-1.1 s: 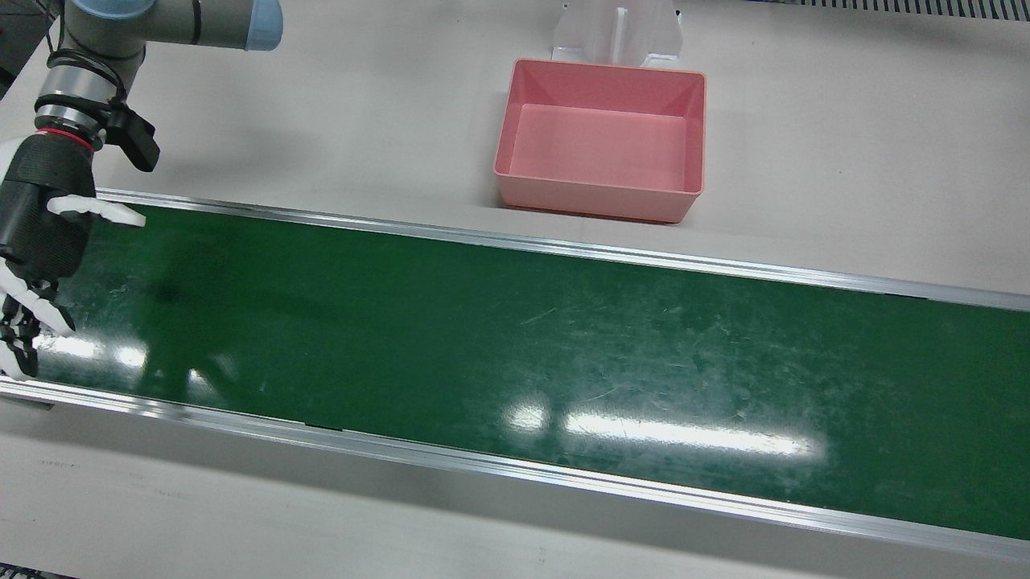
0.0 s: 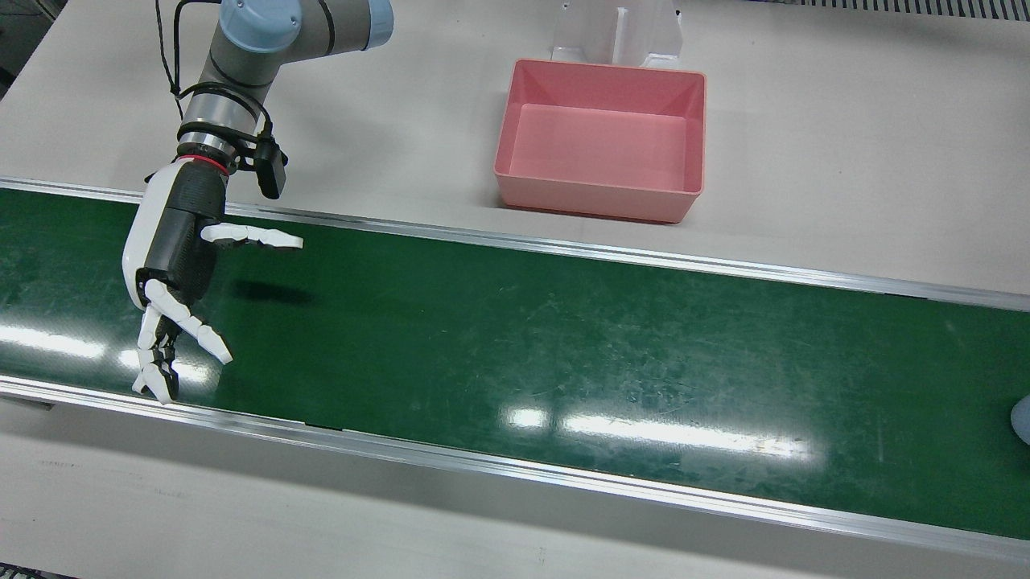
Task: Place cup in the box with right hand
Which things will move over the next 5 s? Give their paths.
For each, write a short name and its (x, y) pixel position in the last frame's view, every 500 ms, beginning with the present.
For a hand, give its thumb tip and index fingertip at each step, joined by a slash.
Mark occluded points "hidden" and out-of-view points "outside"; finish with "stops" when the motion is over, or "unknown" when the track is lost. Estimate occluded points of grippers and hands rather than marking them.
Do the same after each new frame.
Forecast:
light blue plastic cup: (1028, 418) (947, 400) (866, 382) (785, 364) (687, 350) (589, 336) (497, 325) (406, 313) (323, 302) (263, 286) (321, 225)
white and black robot hand: (301, 243)/(230, 359) (308, 245)/(237, 361) (315, 248)/(244, 364) (322, 251)/(251, 367) (323, 249)/(253, 365) (323, 248)/(256, 364) (325, 245)/(258, 363) (327, 243)/(261, 363) (329, 248)/(264, 364) (334, 253)/(271, 357) (369, 206)/(322, 284)

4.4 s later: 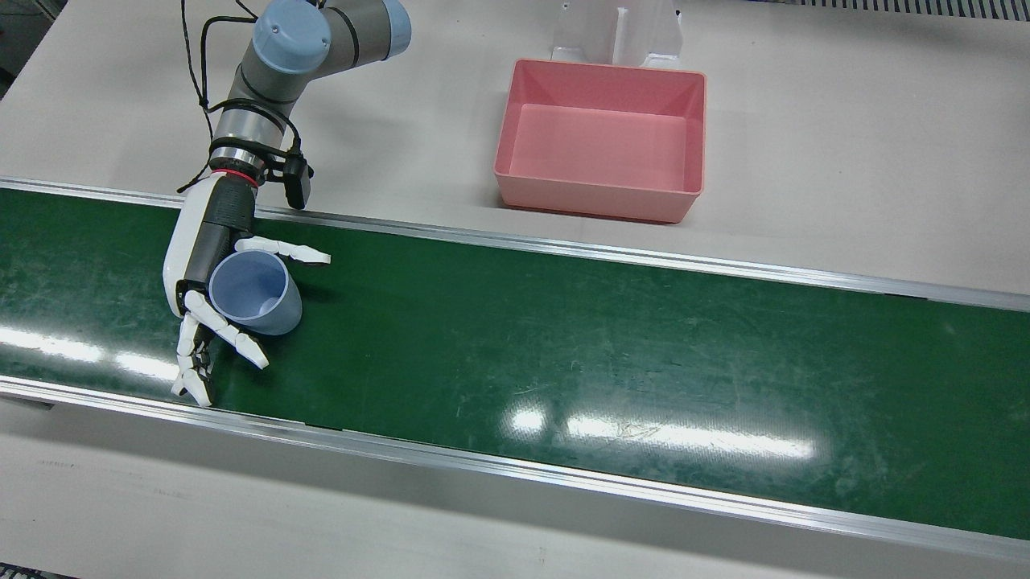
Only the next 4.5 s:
light blue plastic cup: (256, 293) (314, 232) (372, 171) (456, 139) (573, 143) (627, 147) stops
white and black robot hand: (330, 259)/(266, 365) (365, 211)/(316, 293) (400, 164)/(367, 220) (460, 112)/(442, 164) (552, 53)/(548, 129) (578, 23)/(581, 117) (553, 17)/(555, 122) (423, 38)/(413, 138) (245, 73)/(218, 158) (67, 107)/(23, 178)

